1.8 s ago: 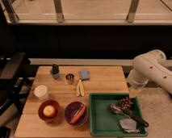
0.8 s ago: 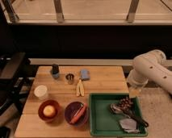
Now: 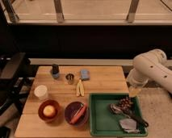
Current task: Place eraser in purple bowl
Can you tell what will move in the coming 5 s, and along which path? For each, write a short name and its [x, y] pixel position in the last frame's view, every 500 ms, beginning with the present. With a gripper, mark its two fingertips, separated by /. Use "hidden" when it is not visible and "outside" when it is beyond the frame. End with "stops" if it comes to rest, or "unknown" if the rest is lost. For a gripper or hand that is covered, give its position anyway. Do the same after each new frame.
robot's right gripper: [132, 97]/[128, 82] [118, 91]/[114, 76] [107, 88]/[104, 74] [107, 88]/[104, 74] [101, 85]/[97, 71] [85, 80]/[83, 67] [71, 77]/[69, 64] [71, 77]/[69, 64] [66, 73]/[66, 61] [60, 72]/[59, 59] [55, 71]/[53, 59]

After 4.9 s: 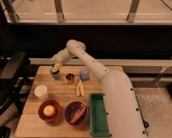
black eraser: [55, 70] [55, 70] [56, 69] [56, 68] [57, 66] [60, 64] [69, 72] [78, 85] [81, 91] [80, 94] [79, 101]
robot's right gripper: [55, 71]/[53, 59] [54, 71]/[52, 59] [55, 73]/[53, 62] [55, 69]/[55, 65] [55, 64]/[55, 63] [61, 62]/[61, 61] [69, 70]/[68, 69] [79, 85]/[79, 84] [81, 89]/[81, 88] [78, 91]/[78, 90] [78, 102]/[76, 95]

